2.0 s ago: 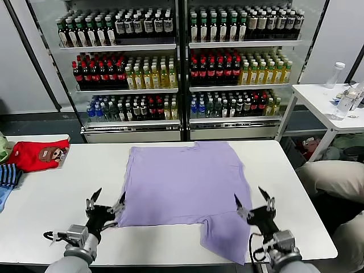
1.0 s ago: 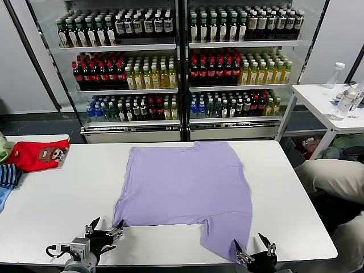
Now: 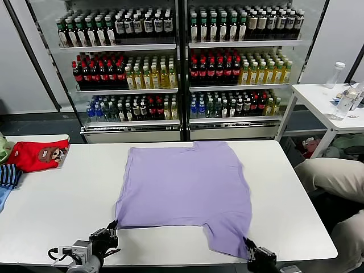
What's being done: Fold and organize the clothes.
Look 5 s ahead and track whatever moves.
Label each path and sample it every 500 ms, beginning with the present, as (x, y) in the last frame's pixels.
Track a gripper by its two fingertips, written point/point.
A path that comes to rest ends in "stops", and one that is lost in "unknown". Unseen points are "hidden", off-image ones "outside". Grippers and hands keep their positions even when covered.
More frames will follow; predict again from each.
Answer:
purple T-shirt: (189, 193) (184, 198) (181, 196) (181, 187) (182, 185) (182, 185) (182, 186) (182, 189) (181, 192) (183, 204) (183, 204)
robot's left gripper: (114, 222)/(115, 222) (100, 234)/(102, 235) (101, 216)/(102, 216) (113, 199)/(114, 199) (117, 195)/(122, 195) (100, 194)/(119, 195) (98, 206)/(119, 207) (108, 210)/(114, 210) (108, 212)/(109, 212) (104, 224)/(109, 225) (96, 197)/(117, 200)
robot's right gripper: (250, 237)/(248, 238) (249, 239)/(247, 240) (248, 216)/(246, 216) (245, 198)/(243, 198) (245, 197)/(237, 198) (260, 205)/(239, 208) (255, 218)/(237, 220) (246, 221)/(242, 221) (252, 224)/(250, 224) (256, 233)/(250, 234) (264, 195)/(243, 197)

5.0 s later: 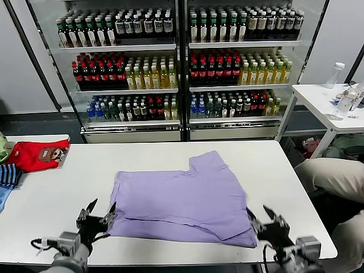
purple T-shirt: (183, 204) (183, 204) (183, 204) (183, 204) (181, 203) (181, 203) (180, 204) (179, 207) (177, 211) stops
robot's left gripper: (96, 197)/(117, 200) (107, 174)/(128, 177) (104, 169)/(124, 171) (105, 170)/(123, 172) (109, 172)/(121, 173) (117, 172)/(119, 172) (113, 171)/(114, 172) (114, 180)/(115, 180) (114, 190)/(115, 190) (110, 190)/(112, 190) (110, 196)/(112, 196)
robot's right gripper: (264, 195)/(243, 197) (245, 157)/(225, 158) (231, 150)/(213, 150) (226, 152)/(209, 152) (221, 153)/(210, 153) (215, 150)/(214, 150) (224, 152)/(222, 152) (230, 167)/(228, 167) (231, 179)/(229, 180) (232, 183)/(230, 183) (232, 190)/(230, 190)

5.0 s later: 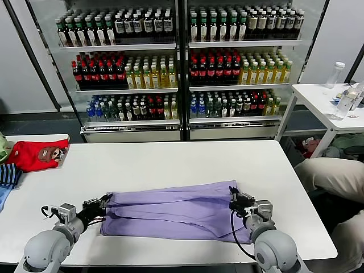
purple T-shirt: (177, 213) (177, 213) (177, 213) (177, 213) (176, 213) (164, 212) (106, 207) (119, 207) (133, 207) (136, 208) (137, 208)
robot's left gripper: (110, 196)/(112, 196) (99, 190)/(110, 193) (95, 199)/(117, 200) (95, 208)/(117, 206) (103, 210)/(115, 208) (96, 205)/(98, 205) (37, 189)/(40, 189) (107, 187)/(109, 187) (146, 188)/(148, 189) (144, 178)/(158, 179) (99, 194)/(123, 194)
robot's right gripper: (232, 190)/(230, 190) (240, 191)/(227, 192) (245, 189)/(222, 193) (245, 188)/(222, 192) (245, 188)/(222, 192) (245, 186)/(222, 191) (246, 182)/(223, 186) (248, 183)/(224, 187) (247, 183)/(223, 188) (245, 182)/(221, 187) (245, 182)/(221, 186)

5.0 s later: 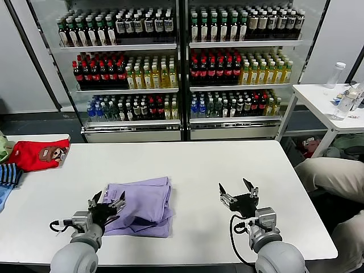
purple T-shirt: (137, 208) (137, 208) (137, 208) (123, 208) (81, 203) (97, 202) (141, 205) (152, 211) (151, 211) (150, 211) (158, 208)
robot's left gripper: (99, 194)/(123, 194) (91, 205)/(112, 203) (105, 207)/(112, 206) (99, 201)/(100, 200) (42, 183)/(43, 183) (110, 183)/(112, 183) (157, 177)/(167, 178) (113, 165)/(138, 167) (92, 169)/(119, 172) (87, 171)/(114, 173) (87, 171)/(113, 174)
robot's right gripper: (245, 182)/(221, 186) (245, 181)/(221, 186) (245, 181)/(221, 186) (246, 181)/(222, 185) (247, 180)/(223, 185) (248, 181)/(224, 185) (247, 179)/(223, 184) (231, 187)/(209, 191) (198, 211)/(178, 214) (185, 217)/(176, 218) (192, 199)/(190, 200)

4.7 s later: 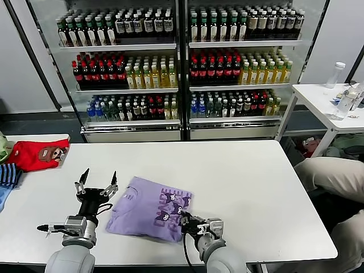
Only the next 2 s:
purple T-shirt: (150, 210) (163, 207) (176, 203) (184, 201) (184, 201)
robot's left gripper: (87, 172)/(114, 174) (87, 171)/(114, 173) (95, 167)/(121, 170) (102, 162)/(126, 168) (101, 161)/(126, 167)
robot's right gripper: (184, 214)/(180, 215) (203, 191)/(201, 192) (224, 185)/(216, 187) (255, 166)/(233, 171) (266, 157)/(243, 161)

